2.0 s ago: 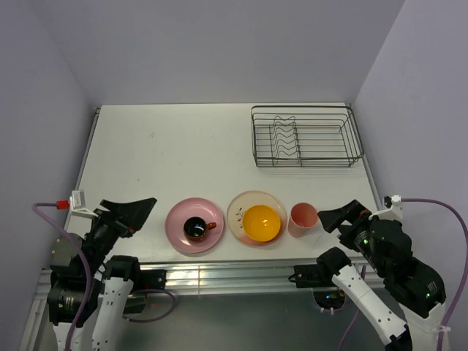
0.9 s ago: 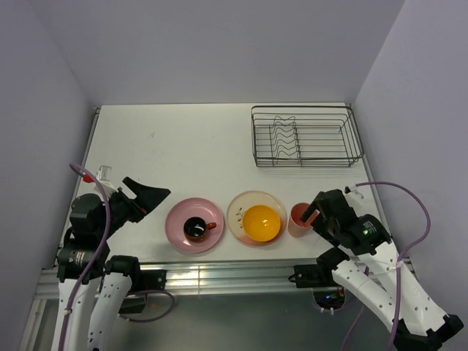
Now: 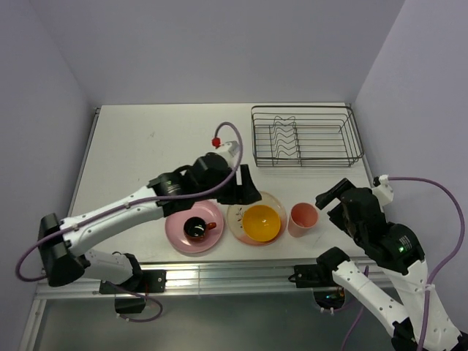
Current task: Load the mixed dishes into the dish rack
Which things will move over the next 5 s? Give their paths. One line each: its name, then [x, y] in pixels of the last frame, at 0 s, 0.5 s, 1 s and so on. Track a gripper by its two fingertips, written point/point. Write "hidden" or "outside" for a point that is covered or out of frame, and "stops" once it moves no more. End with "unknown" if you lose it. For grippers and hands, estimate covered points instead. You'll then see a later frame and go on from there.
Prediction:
pink tumbler cup: [302, 219] [302, 219] [302, 219] [300, 219] [288, 205] [247, 165] [233, 172] [229, 173] [227, 173] stops
robot's left gripper: [242, 196]/[260, 196] [274, 203]/[290, 206] [279, 209]/[295, 212] [287, 213]/[294, 215] [278, 200]/[279, 200] [234, 162]/[235, 161] [224, 171]/[224, 171] [222, 174]/[222, 174] [217, 174]/[217, 174] [219, 173]/[219, 173] [224, 176]/[224, 175]
robot's right gripper: [319, 197]/[338, 214] [326, 199]/[346, 216] [329, 199]/[348, 216] [329, 200]/[349, 217] [320, 201]/[340, 215] [278, 190]/[296, 191] [257, 185]/[266, 179] [252, 184]/[256, 176] [251, 179]/[253, 172] [242, 177]/[243, 169] [242, 171]/[243, 163]

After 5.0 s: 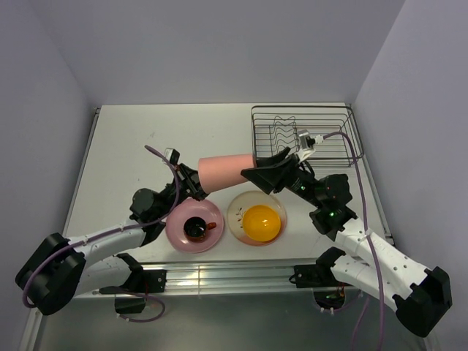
pink tumbler cup: [226, 171] [240, 159] [264, 143] [294, 136] [323, 129] [328, 129] [333, 129] [330, 125] [336, 132] [335, 131] [333, 128]
robot's left gripper: [224, 175]/[224, 175] [230, 185]/[221, 175] [207, 168]/[208, 158] [198, 173]/[211, 163] [200, 175]/[214, 165] [202, 179]/[217, 170] [203, 181]/[218, 172] [203, 181]/[218, 172] [203, 179]/[218, 172] [205, 181]/[220, 174] [209, 181]/[225, 175]
robot's right gripper: [242, 170]/[243, 163] [246, 169]/[247, 162] [282, 122]/[294, 125] [314, 113]/[331, 122] [327, 116]/[344, 126] [333, 116]/[349, 126] [334, 113]/[350, 122] [331, 110]/[347, 118] [335, 118]/[349, 126] [334, 119]/[348, 127] [333, 116]/[346, 124]

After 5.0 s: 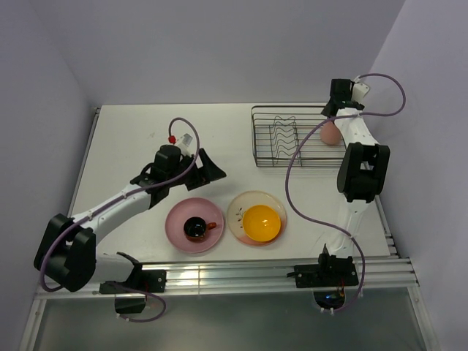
yellow bowl: [261, 223] [261, 223] [261, 223] [261, 223] [262, 223] [260, 213] [256, 194] [253, 181] [255, 176] stops
robot's left gripper: [209, 181]/[225, 175] [217, 189]/[234, 185] [223, 201]/[241, 199] [232, 211]/[248, 211] [242, 223]/[250, 223] [246, 222]/[247, 222] [241, 183]/[242, 183] [246, 182]/[247, 182] [249, 179]/[250, 179] stops
robot's right gripper: [333, 116]/[346, 124] [330, 114]/[347, 125] [334, 111]/[353, 124] [325, 116]/[345, 129] [301, 141]/[325, 152] [287, 167]/[309, 173] [271, 179]/[288, 181] [270, 185]/[280, 182] [270, 190]/[278, 185] [268, 187]/[275, 183] [268, 185]/[273, 177]

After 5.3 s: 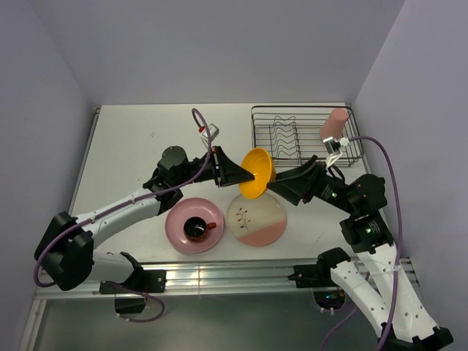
yellow bowl: [257, 173] [258, 173] [258, 173] [256, 174] [257, 176] [264, 163] [293, 138] [312, 132] [321, 139] [320, 144] [319, 146]
robot's left gripper: [254, 177]/[254, 177] [254, 176]/[254, 176] [254, 175]/[254, 175] [255, 180]/[259, 178] [249, 179]/[256, 176] [225, 167]/[233, 164] [217, 171]/[228, 167] [210, 174]/[225, 170] [207, 178]/[222, 175] stops
robot's right gripper: [267, 183]/[271, 176] [267, 181]/[270, 176] [267, 179]/[271, 176] [264, 182]/[269, 178] [265, 182]/[270, 179] [266, 175]/[275, 174] [283, 131]/[300, 133] [303, 124]/[322, 128] [312, 134]/[330, 137] [310, 138]/[326, 139] [310, 141]/[325, 142]

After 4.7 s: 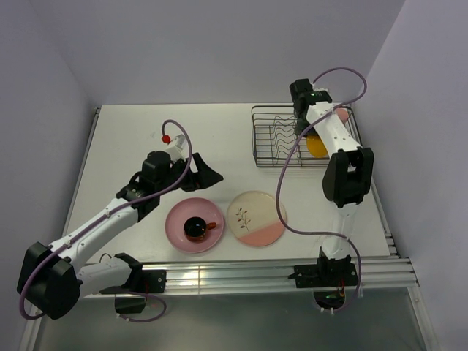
yellow bowl: [319, 144] [319, 146] [320, 148] [317, 152] stops
red-brown mug with black interior: [197, 229] [197, 229] [197, 229] [197, 229] [197, 229] [197, 229] [197, 229] [198, 228] [204, 221] [222, 213] [236, 223]
robot's left gripper: [206, 179]/[222, 177] [207, 181]/[222, 179] [207, 183]/[222, 181] [208, 185]/[223, 183] [206, 194]/[222, 191] [193, 208]/[208, 204] [179, 226]/[194, 220] [182, 232]/[191, 228] [187, 231]/[187, 231] [214, 203]/[215, 203] [229, 212]/[229, 212]
robot's right gripper: [310, 137]/[326, 138] [310, 144]/[325, 144] [311, 144]/[326, 144] [304, 144]/[323, 145] [300, 130]/[321, 133] [270, 165]/[294, 165] [254, 201]/[274, 197] [262, 203]/[280, 199] [261, 208]/[278, 203] [243, 228]/[250, 228] [248, 232]/[247, 235]

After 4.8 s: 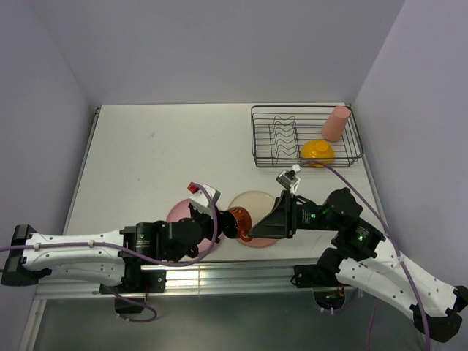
red-brown mug with black interior: [237, 224] [235, 220] [238, 223] [237, 221] [235, 217] [238, 218] [238, 217] [239, 210] [254, 171] [271, 138] [269, 129]
robot's left gripper: [228, 213]/[229, 213] [224, 207]/[224, 207] [229, 208]/[229, 208] [227, 205]/[228, 206] [224, 199]/[224, 200] [229, 202]/[230, 202] [229, 202]/[229, 202] [195, 189]/[220, 206] [185, 194]/[215, 199] [177, 198]/[203, 199] [188, 199]/[214, 203]
robot's right gripper: [248, 231]/[247, 233] [260, 234]/[256, 238] [256, 234]/[253, 239] [255, 233]/[252, 238] [249, 237]/[247, 242] [241, 236]/[240, 240] [241, 235]/[240, 236] [241, 229]/[241, 230] [247, 195]/[248, 196] [273, 154]/[275, 154] [269, 138]/[271, 138]

